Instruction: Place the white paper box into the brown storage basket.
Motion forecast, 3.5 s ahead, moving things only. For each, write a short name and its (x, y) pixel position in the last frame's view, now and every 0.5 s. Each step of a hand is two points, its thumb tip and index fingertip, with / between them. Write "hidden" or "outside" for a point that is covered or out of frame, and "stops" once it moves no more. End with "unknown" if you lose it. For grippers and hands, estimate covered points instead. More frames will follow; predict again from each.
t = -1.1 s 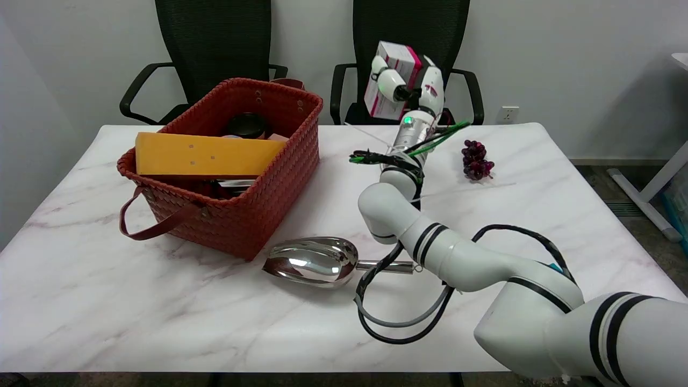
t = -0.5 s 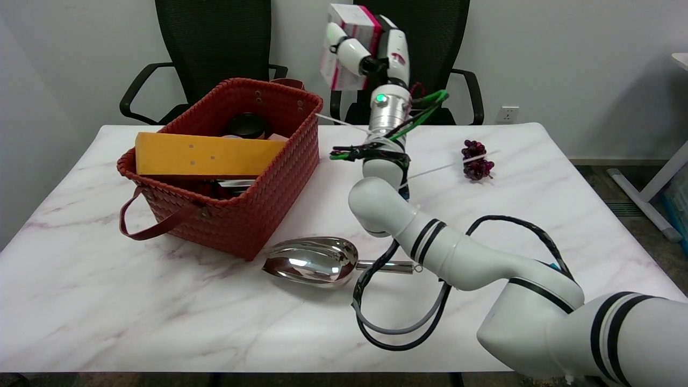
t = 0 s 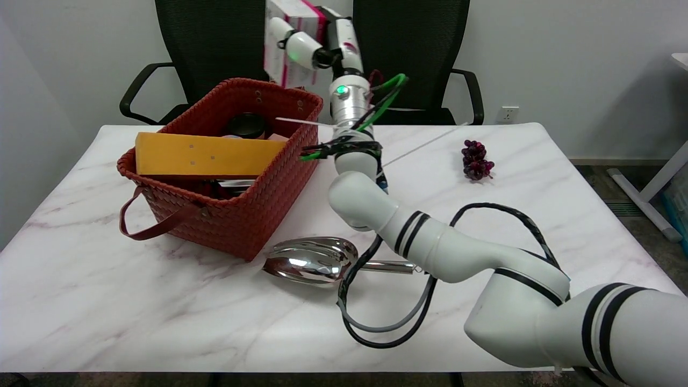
white and pink paper box: (296, 42) (251, 77) (254, 101) (257, 112) stops
white five-fingered robot hand: (275, 23)/(313, 12) (232, 57)/(270, 42) (224, 96)/(271, 55) (218, 102)/(273, 46) (244, 83)/(294, 22) (336, 63)/(366, 10) (402, 92)/(423, 36) (426, 124)/(445, 60)

